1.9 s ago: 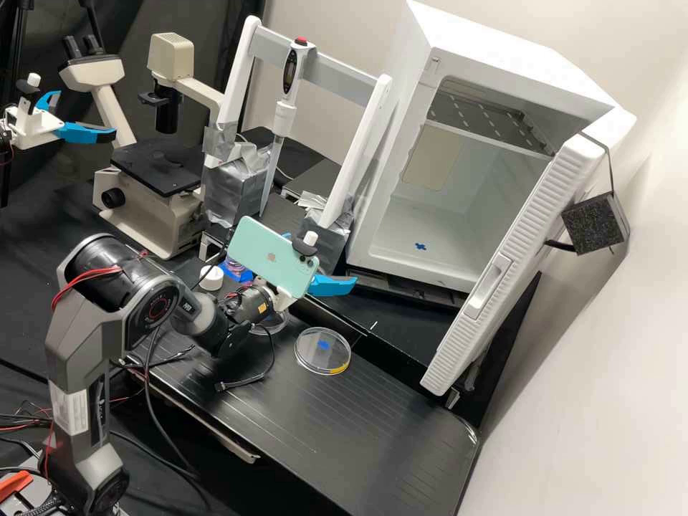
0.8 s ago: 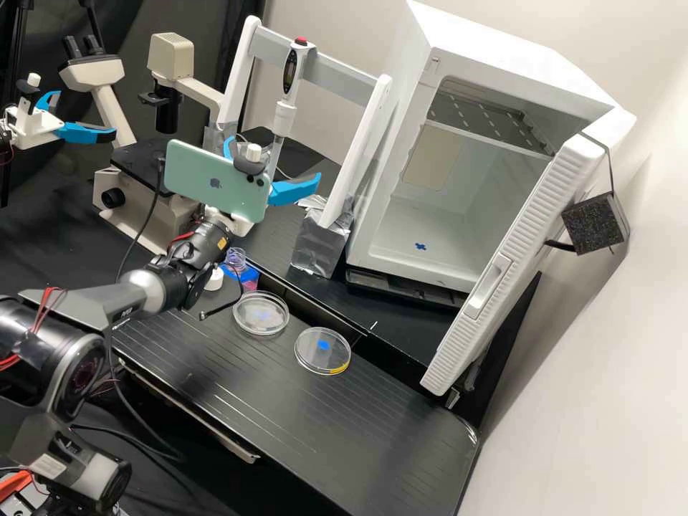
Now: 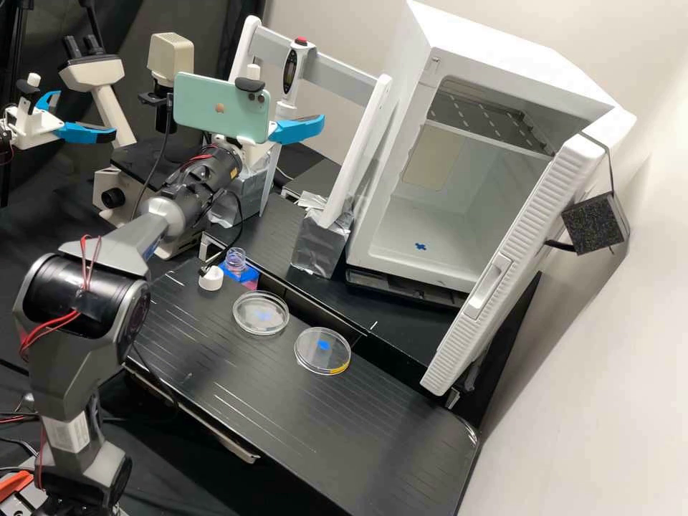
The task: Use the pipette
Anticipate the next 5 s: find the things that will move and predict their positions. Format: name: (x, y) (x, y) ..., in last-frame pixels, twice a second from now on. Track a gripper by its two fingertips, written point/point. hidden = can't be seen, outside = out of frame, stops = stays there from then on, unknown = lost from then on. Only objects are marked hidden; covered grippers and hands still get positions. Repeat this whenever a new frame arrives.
robot's right gripper: (322, 121)/(245, 98) (295, 112)/(275, 107) (301, 112)/(282, 105) (302, 112)/(282, 105) (300, 113)/(280, 107) (297, 113)/(277, 107) (297, 113)/(277, 107) (296, 113)/(276, 107) (298, 112)/(278, 106) (304, 108)/(284, 101) (308, 106)/(288, 98)

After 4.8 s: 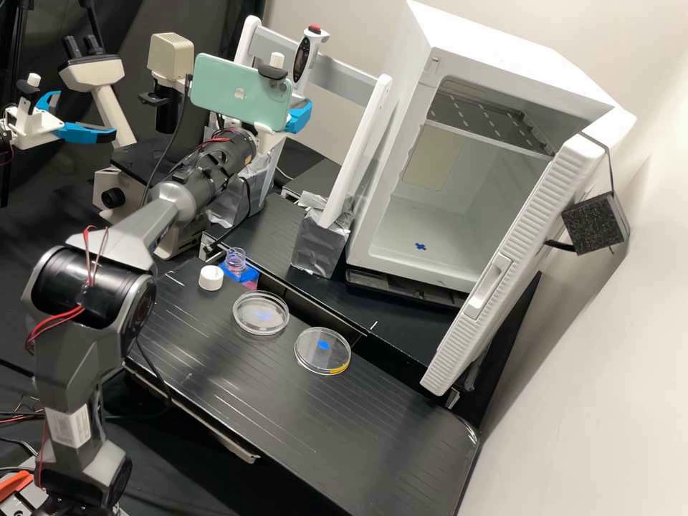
white pipette with red button: (288, 109) (284, 125) (281, 141) (275, 152) (264, 156) (256, 159) (258, 163) (257, 181) (254, 188) (249, 190) (239, 198)
robot's right gripper: (308, 103)/(288, 95) (296, 125)/(275, 117) (296, 139)/(275, 130) (295, 149)/(274, 139) (275, 151)/(253, 143) (274, 155)/(253, 147) (277, 156)/(256, 148) (274, 177)/(254, 169) (275, 184)/(254, 174) (262, 187)/(242, 177) (253, 194)/(233, 186)

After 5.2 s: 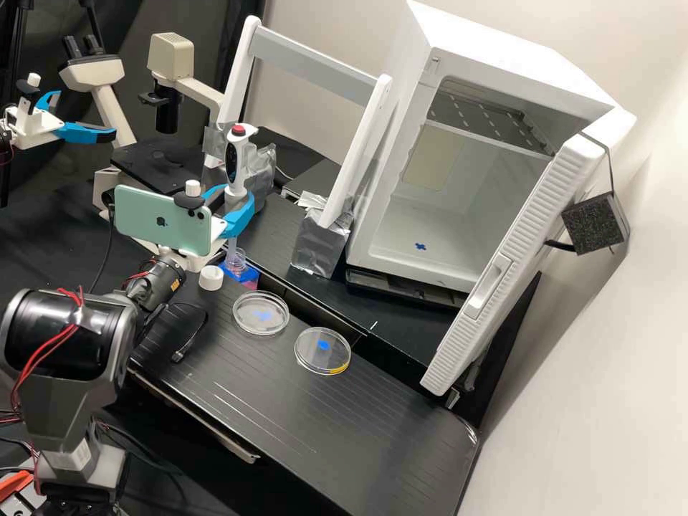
white pipette with red button: (234, 203) (242, 205) (246, 201) (247, 189) (248, 172) (277, 191) (300, 220) (302, 231) (301, 236) (299, 239) (293, 237)
robot's right gripper: (249, 198)/(229, 192) (258, 205)/(239, 198) (260, 199)/(241, 192) (264, 175)/(243, 167) (269, 166)/(246, 157) (294, 190)/(271, 179) (325, 220)/(302, 205) (328, 237)/(306, 221) (327, 238)/(306, 221) (321, 239)/(299, 223) (317, 237)/(295, 221)

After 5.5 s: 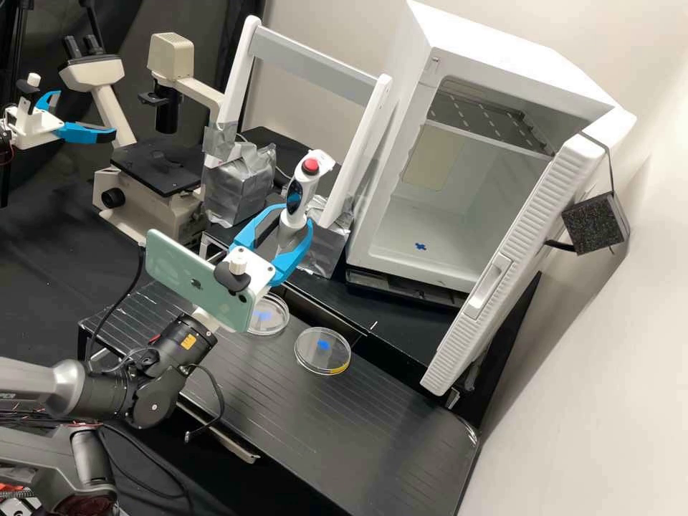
white pipette with red button: (288, 234) (289, 196) (289, 158) (286, 138) (283, 115) (277, 96) (287, 107) (282, 104) (273, 110) (276, 114) (285, 117)
robot's right gripper: (309, 232)/(287, 217) (310, 217)/(287, 202) (307, 148)/(281, 138) (275, 125)/(250, 118) (305, 113)/(282, 106) (297, 88)/(274, 81) (314, 107)/(293, 100) (305, 98)/(284, 92) (286, 105)/(265, 98) (287, 105)/(266, 98) (302, 111)/(281, 103)

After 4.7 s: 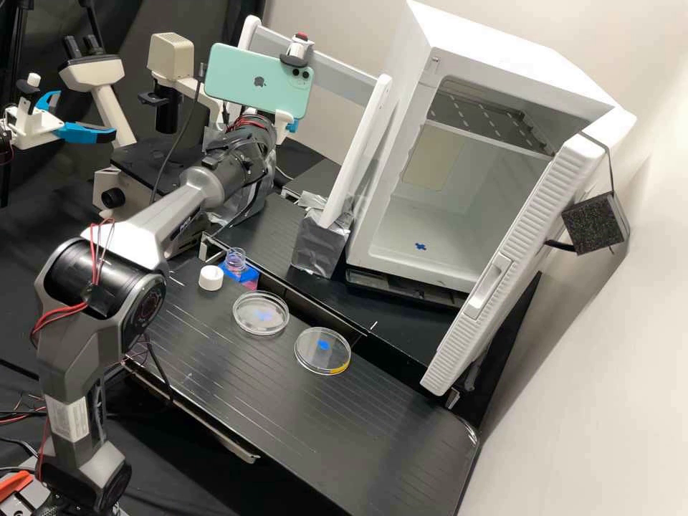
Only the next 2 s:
robot's right gripper: (295, 107)/(274, 100) (330, 122)/(251, 95) (331, 119)/(252, 91) (335, 138)/(256, 106) (335, 265)/(270, 222)

